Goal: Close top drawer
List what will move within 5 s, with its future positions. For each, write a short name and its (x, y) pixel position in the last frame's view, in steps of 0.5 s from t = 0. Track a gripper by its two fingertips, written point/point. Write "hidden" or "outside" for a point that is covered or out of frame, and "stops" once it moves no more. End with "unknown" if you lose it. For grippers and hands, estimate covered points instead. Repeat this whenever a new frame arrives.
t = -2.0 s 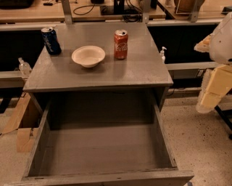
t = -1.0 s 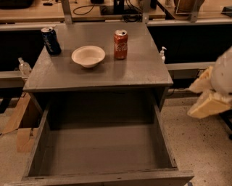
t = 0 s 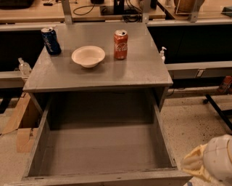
gray wooden drawer: (101, 139) (101, 139) (101, 139) (101, 139) (101, 139) (101, 136) (101, 132) (101, 126) (101, 119) (101, 111) (101, 105)
robot gripper with yellow fingers: (182, 162)/(182, 168) (171, 176)/(171, 181) (166, 181)/(166, 185) (159, 185)/(160, 185) (154, 185)/(155, 185) (149, 185)/(149, 185) (143, 183)/(144, 185) (143, 174)/(144, 179) (143, 166)/(144, 173) (143, 159)/(143, 165) (141, 149)/(142, 155)

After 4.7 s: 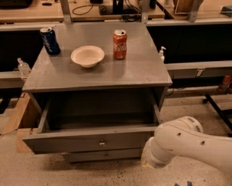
gray wooden drawer: (101, 109) (101, 103) (101, 99) (101, 97) (101, 96) (101, 95) (101, 94) (101, 93) (101, 89) stops
robot gripper with yellow fingers: (142, 157)/(143, 163) (141, 145)/(141, 151) (140, 135)/(140, 141) (139, 128)/(139, 133) (139, 125)/(139, 130) (140, 122)/(140, 131) (141, 117)/(141, 136) (142, 109)/(142, 144) (143, 101)/(144, 149) (141, 111)/(142, 141) (141, 115)/(141, 137)

